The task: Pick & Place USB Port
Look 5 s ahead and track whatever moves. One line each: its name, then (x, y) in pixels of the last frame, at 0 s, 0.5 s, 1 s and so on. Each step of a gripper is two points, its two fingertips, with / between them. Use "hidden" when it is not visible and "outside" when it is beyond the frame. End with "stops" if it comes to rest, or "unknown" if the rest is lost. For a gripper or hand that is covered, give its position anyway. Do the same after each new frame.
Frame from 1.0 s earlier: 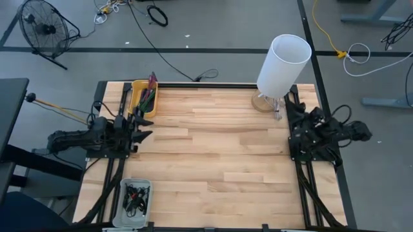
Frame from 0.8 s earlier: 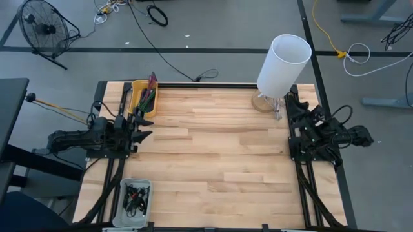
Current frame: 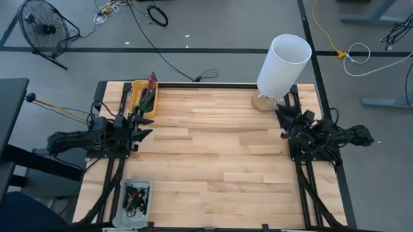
robot's left gripper: (154, 122)/(153, 130) (154, 122)/(153, 130) (154, 122)/(153, 130) (154, 122)/(153, 130) (154, 122)/(153, 130) (154, 118)/(154, 126) (162, 127)/(163, 134) stops
robot's right gripper: (275, 108)/(277, 103) (258, 138)/(258, 131) stops

